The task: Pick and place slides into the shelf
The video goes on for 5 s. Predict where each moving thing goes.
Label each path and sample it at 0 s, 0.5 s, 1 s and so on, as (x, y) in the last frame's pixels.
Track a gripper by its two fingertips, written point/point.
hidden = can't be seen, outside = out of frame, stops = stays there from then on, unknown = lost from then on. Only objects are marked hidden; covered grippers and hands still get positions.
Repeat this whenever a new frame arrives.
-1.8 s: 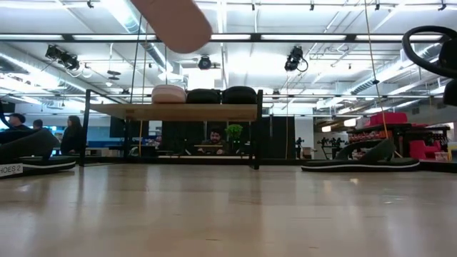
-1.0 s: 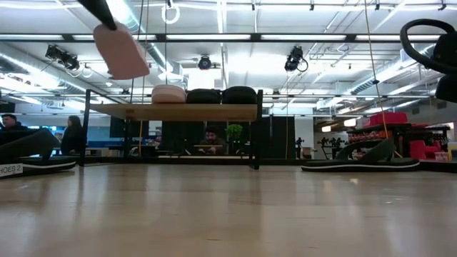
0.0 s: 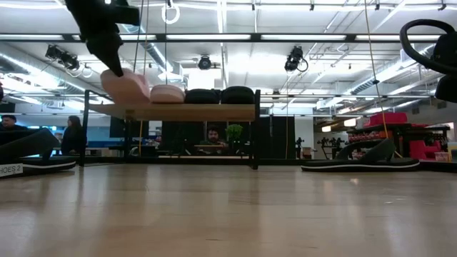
pink slide sandal: (126, 86) (125, 91) (122, 93) stops
black flip-flop with white stripe: (29, 155) (29, 155) (29, 155) (29, 155) (29, 155) (29, 155) (29, 155) (29, 155) (29, 155) (30, 155) (46, 150)
robot's left gripper: (120, 72)/(120, 72) (122, 81)/(122, 82) (118, 86)/(119, 87) (113, 86)/(113, 87) (112, 83)/(113, 87) (116, 79)/(117, 84) (82, 71)/(82, 68) (7, 115)/(8, 117) (12, 122)/(14, 123) (15, 136)/(17, 138) (48, 138)/(48, 138)
robot's right gripper: outside outside outside outside outside outside (433, 140)/(434, 139) (428, 138)/(429, 138) (408, 134)/(409, 134) (401, 134)/(402, 134) (395, 134)/(396, 134)

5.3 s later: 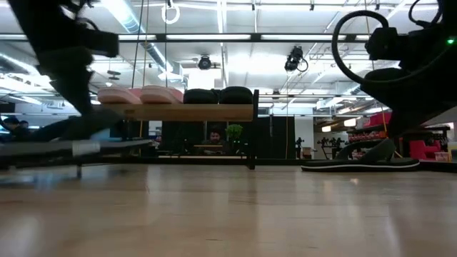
black flip-flop with white stripe: (69, 143) (91, 152) (93, 159) (93, 159) (93, 159) (106, 159) (137, 158) (149, 157) stops
robot's left gripper: (95, 118)/(95, 118) (121, 123)/(121, 123) (125, 123)/(128, 124) (103, 127)/(104, 126) (52, 135)/(52, 135) (49, 171)/(49, 171) (106, 162)/(106, 162) (131, 158)/(131, 159) (129, 149)/(129, 149) (173, 90)/(172, 90) (179, 87)/(179, 87)
robot's right gripper: (389, 136)/(390, 135) (382, 137)/(383, 137) (376, 143)/(377, 143) (374, 145)/(375, 144) (375, 144)/(376, 144) (375, 144)/(376, 144) (375, 144)/(376, 144) (374, 144)/(375, 144) (365, 143)/(366, 143) (370, 113)/(370, 113) (371, 134)/(373, 127)

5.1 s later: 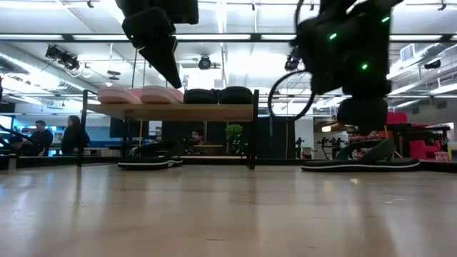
black flip-flop with white stripe: (363, 158) (363, 158) (363, 158) (363, 158) (343, 145) (361, 123) (399, 125) (419, 161) (423, 175) (424, 173) (425, 167)
robot's left gripper: (179, 87)/(179, 87) (177, 88)/(177, 88) (172, 91)/(172, 91) stops
robot's right gripper: (365, 136)/(366, 126) (358, 149)/(357, 139) (383, 158)/(379, 147) (381, 159)/(380, 157) (379, 146)/(379, 146) (373, 100)/(373, 100) outside outside (437, 66)/(403, 87) (376, 64)/(352, 99) outside

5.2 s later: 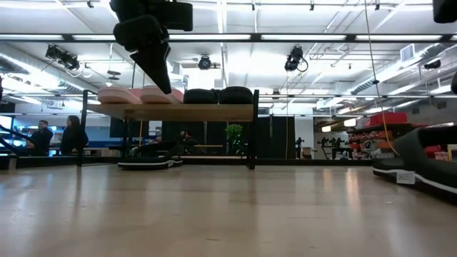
robot's left gripper: (169, 92)/(169, 92) (170, 92)/(170, 92) (170, 92)/(170, 92) (170, 92)/(170, 92) (171, 91)/(171, 92) (172, 91)/(172, 91) (171, 92)/(171, 92) (156, 96)/(156, 96) stops
robot's right gripper: outside outside outside outside outside outside outside outside outside outside (454, 156)/(450, 142)

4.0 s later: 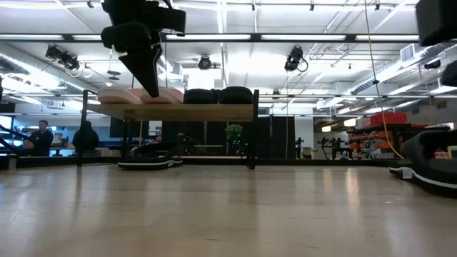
black flip-flop with white stripe: (431, 165) (429, 165) (428, 164) (426, 164) (422, 164) (421, 163) (421, 163) (419, 164) (362, 112) (273, 63) (210, 116)
robot's left gripper: (157, 96)/(157, 96) (157, 96)/(157, 96) (159, 95)/(158, 96) (159, 95)/(159, 96) (159, 95)/(159, 96) (159, 95)/(158, 96) (159, 95)/(158, 96) (159, 95)/(159, 96) (158, 95)/(158, 95) (116, 64)/(115, 64) (115, 40)/(114, 39)
robot's right gripper: outside outside (454, 156)/(450, 142) (447, 165)/(444, 154) (394, 145)/(394, 145) (393, 118)/(392, 117) (406, 139)/(399, 128) (416, 149)/(412, 143) (379, 127)/(379, 127) (270, 43)/(270, 43) (225, 110)/(225, 110)

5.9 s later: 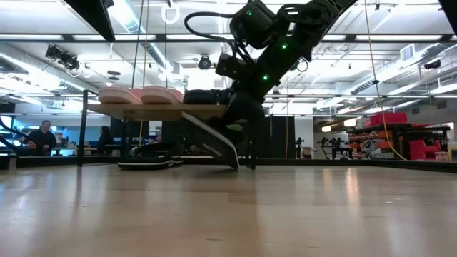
black flip-flop with white stripe: (213, 141) (215, 150) (218, 160) (218, 159) (224, 157) stops
robot's left gripper: (114, 41)/(114, 41) (112, 40)/(112, 40) (108, 34)/(107, 33) (109, 33)/(109, 32) (108, 34)/(108, 33) (105, 59)/(105, 59) (119, 129)/(119, 129) (133, 135)/(133, 135) (143, 148)/(143, 148) (144, 155)/(144, 155) (138, 138)/(138, 138)
robot's right gripper: (219, 125)/(219, 124) (213, 123)/(215, 120) (210, 128)/(210, 128) (210, 169)/(210, 169) (225, 165)/(225, 165) (215, 126)/(215, 126) outside outside outside stops

